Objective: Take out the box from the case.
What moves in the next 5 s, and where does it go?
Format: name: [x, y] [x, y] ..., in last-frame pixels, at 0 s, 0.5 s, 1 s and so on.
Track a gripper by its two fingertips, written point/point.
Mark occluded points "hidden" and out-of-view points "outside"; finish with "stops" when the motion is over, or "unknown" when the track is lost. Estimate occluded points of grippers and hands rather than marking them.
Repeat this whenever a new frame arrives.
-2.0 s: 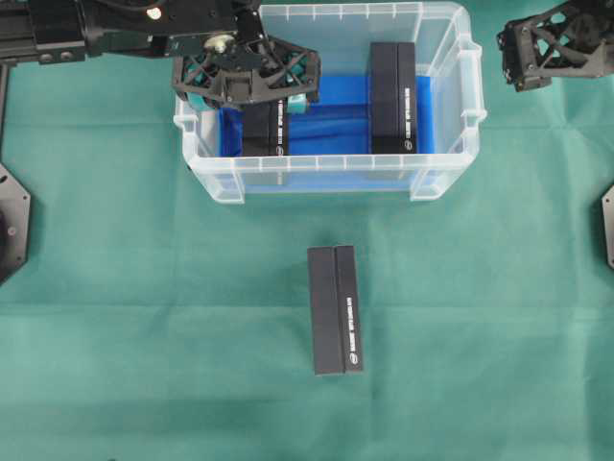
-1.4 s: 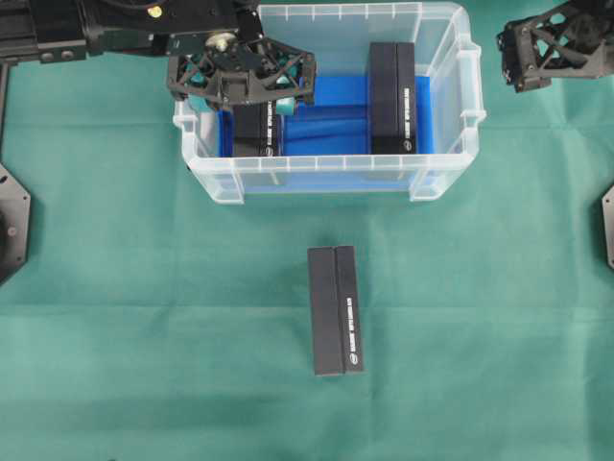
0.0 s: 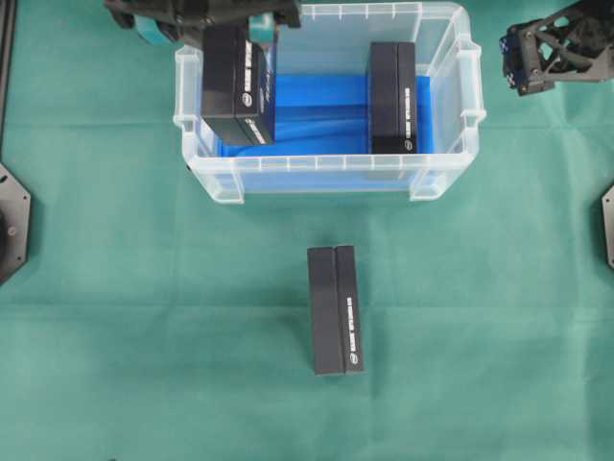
black RealSense box: [238, 77] [233, 71] [228, 67] [228, 67] [228, 66] [235, 96] [228, 181] [207, 263] [202, 280] [201, 284] [205, 296]
robot's left gripper: [209, 35]/[260, 35] [197, 20]/[250, 20] [197, 19]/[250, 19] [196, 19]/[250, 19] [196, 18]/[250, 18] [205, 52]/[259, 55] [201, 150]/[255, 155] [175, 251]/[230, 255] [169, 262]/[224, 265] [170, 269]/[222, 273] [169, 291]/[216, 292]

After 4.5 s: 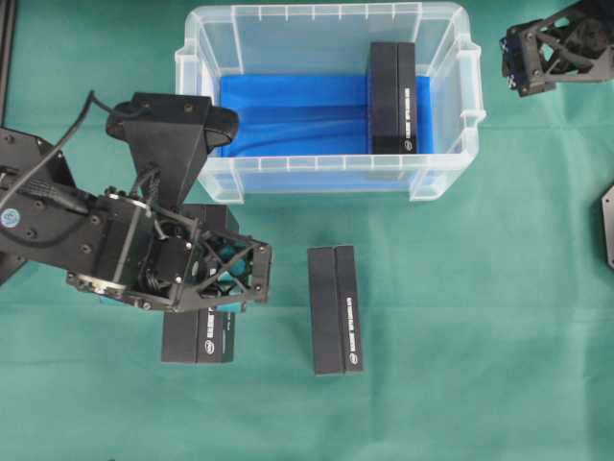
black RealSense box: [201, 283] [205, 296] [209, 308] [210, 311] stops
robot's left gripper: [169, 269]/[221, 273] [168, 290]/[215, 291] [184, 299]/[227, 301] [193, 301]/[235, 304] [176, 306]/[241, 310] [171, 304]/[237, 307] [154, 284]/[229, 285] [144, 268]/[224, 272] [72, 261]/[152, 266] [25, 243]/[103, 246] [29, 164]/[107, 161]

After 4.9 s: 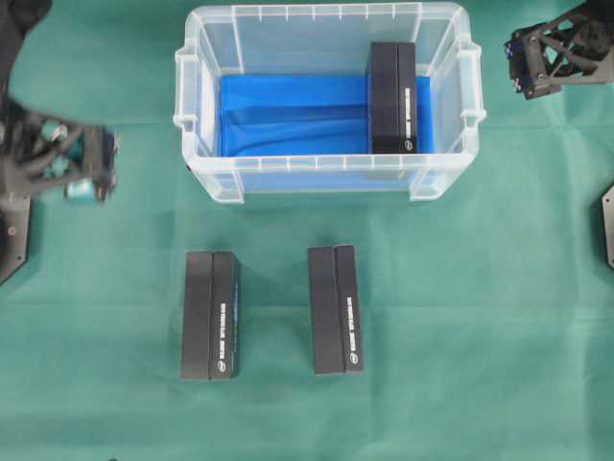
robot's left gripper: [27, 184]/[106, 182] [19, 86]/[96, 83] [8, 47]/[84, 45] [10, 46]/[86, 43] [14, 48]/[89, 45] [27, 48]/[100, 46] [30, 49]/[102, 50] [33, 48]/[105, 48] [33, 47]/[105, 47] [34, 49]/[105, 49] [34, 51]/[106, 53]
robot's right gripper: [509, 60]/[579, 52] [513, 62]/[584, 54] [520, 64]/[592, 59] [500, 61]/[572, 56] [426, 64]/[498, 55] [377, 68]/[447, 63] [365, 70]/[435, 66] [365, 71]/[434, 68] [364, 73]/[433, 70] [361, 80]/[429, 76] [358, 83]/[426, 79]

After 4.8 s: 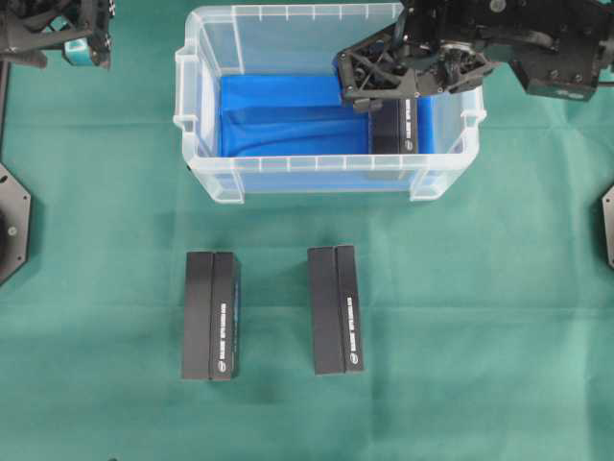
black RealSense box: [392, 105] [392, 105] [392, 105] [392, 105] [392, 105] [392, 105] [395, 105] [397, 105] [410, 92] [423, 80] [430, 58]
robot's right gripper: [360, 81]/[428, 77] [357, 84]/[424, 81] [360, 89]/[426, 86] [360, 90]/[425, 89] [358, 97]/[422, 95] [363, 93]/[419, 94] [372, 98]/[418, 98] [368, 96]/[414, 96] [372, 82]/[421, 82] [396, 38]/[451, 39] [402, 3]/[462, 6]

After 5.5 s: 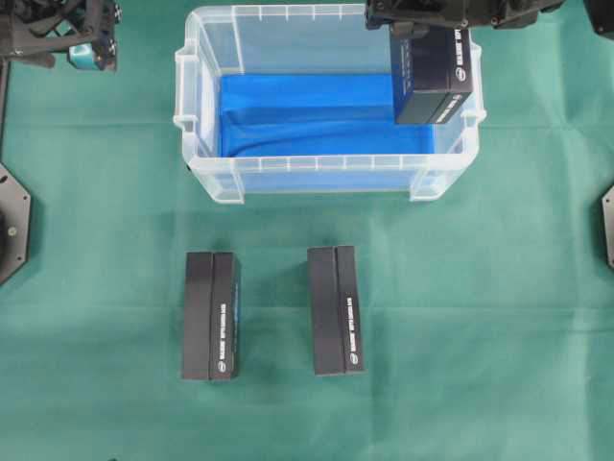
black RealSense box: [431, 58] [433, 52] [434, 51] [435, 56] [440, 86] [436, 140] [445, 210] [447, 248] [448, 272] [440, 281] [431, 294]
robot's left gripper: [42, 51]/[113, 54] [43, 51]/[113, 54] [43, 51]/[113, 54] [42, 51]/[113, 54] [41, 53]/[112, 56] [35, 56]/[106, 59] [34, 60]/[106, 63] [34, 63]/[106, 66] stops
robot's right gripper: [403, 0]/[465, 3] outside outside outside [411, 40]/[475, 38] [407, 117]/[473, 113] [418, 201]/[485, 198] [425, 248]/[492, 247] [425, 251]/[492, 249] [418, 262]/[482, 261] [408, 285]/[463, 285]

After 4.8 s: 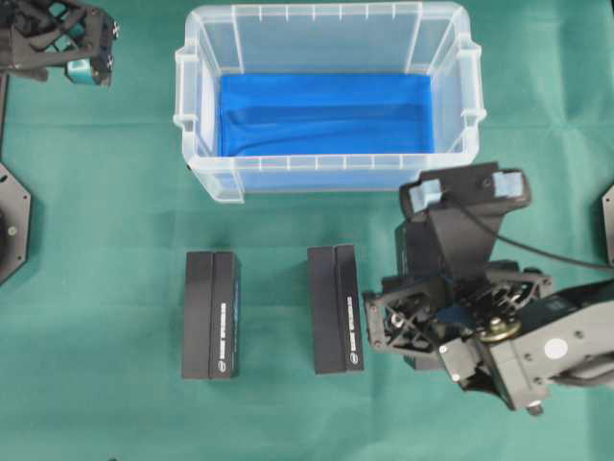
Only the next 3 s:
robot's right gripper: [408, 276]/[466, 276] [409, 288]/[459, 289] [413, 282]/[463, 283] [405, 282]/[475, 284] [404, 283]/[473, 285] [417, 260]/[494, 261] [421, 255]/[501, 255]

